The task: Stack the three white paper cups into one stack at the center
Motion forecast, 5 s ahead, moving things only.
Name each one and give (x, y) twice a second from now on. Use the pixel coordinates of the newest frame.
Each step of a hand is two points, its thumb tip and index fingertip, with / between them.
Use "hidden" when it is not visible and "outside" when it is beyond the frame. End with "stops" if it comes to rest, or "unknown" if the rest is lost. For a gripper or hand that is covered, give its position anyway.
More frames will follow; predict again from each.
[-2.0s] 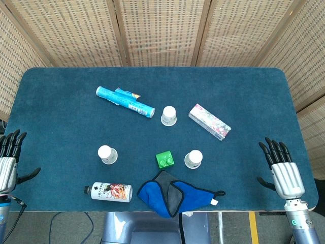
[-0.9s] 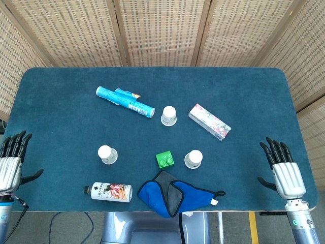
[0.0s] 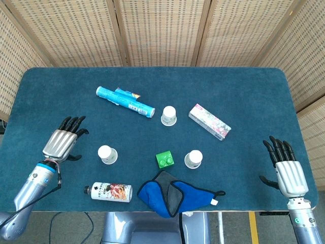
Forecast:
white paper cup: (108, 155) (108, 155) (108, 155) (112, 150) (125, 132) (145, 115) (167, 110) (172, 112) (170, 112) stops
left robot hand: (81, 156)/(88, 133) (93, 161)/(102, 139) (99, 162)/(107, 142) (104, 156)/(112, 139) (116, 140)/(124, 121) (135, 124)/(143, 105) (158, 117)/(167, 100) (165, 118)/(174, 101) (164, 117)/(175, 95) (148, 119)/(158, 89) (105, 125)/(108, 91)
right robot hand: (259, 176)/(264, 141) (261, 175)/(265, 140) (262, 175)/(267, 139) (263, 174)/(270, 138) (266, 171)/(274, 136) (268, 170)/(277, 134) (273, 168)/(283, 133) (278, 166)/(291, 131) (279, 166)/(293, 131) (277, 167)/(290, 132) (272, 169)/(283, 133)

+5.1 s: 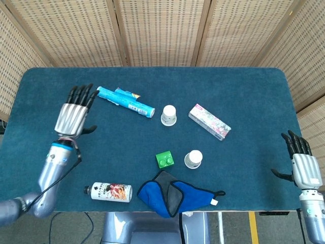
white paper cup: (193, 159) (193, 159) (193, 159) (193, 159) (193, 159) (193, 162) (189, 151) (182, 132) (174, 119) (170, 114) (169, 112)
left robot hand: (96, 127)/(99, 91) (49, 157)/(40, 123) (39, 162)/(26, 129) (41, 163)/(29, 129) (40, 162)/(28, 129) (41, 161)/(28, 128) (39, 161)/(27, 128) stops
right robot hand: (271, 169)/(282, 134) (259, 173)/(262, 144) (223, 171)/(216, 145) (205, 169)/(196, 144) (204, 169)/(196, 148) (201, 169)/(195, 152) (197, 160)/(191, 143) (190, 141)/(184, 123) (182, 127)/(176, 110) (176, 122)/(172, 105) (175, 118)/(170, 98)

